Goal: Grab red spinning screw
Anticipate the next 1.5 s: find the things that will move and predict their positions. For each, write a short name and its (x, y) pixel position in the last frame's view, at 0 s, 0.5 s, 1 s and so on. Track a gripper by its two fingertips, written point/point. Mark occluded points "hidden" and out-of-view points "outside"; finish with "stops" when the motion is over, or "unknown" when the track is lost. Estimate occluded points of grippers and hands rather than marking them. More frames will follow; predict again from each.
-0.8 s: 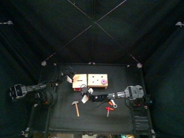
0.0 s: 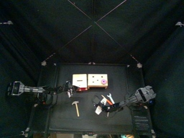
right gripper: (95, 107)/(99, 102) (103, 113)/(107, 108) (105, 114)/(110, 109) (107, 112)/(109, 109)

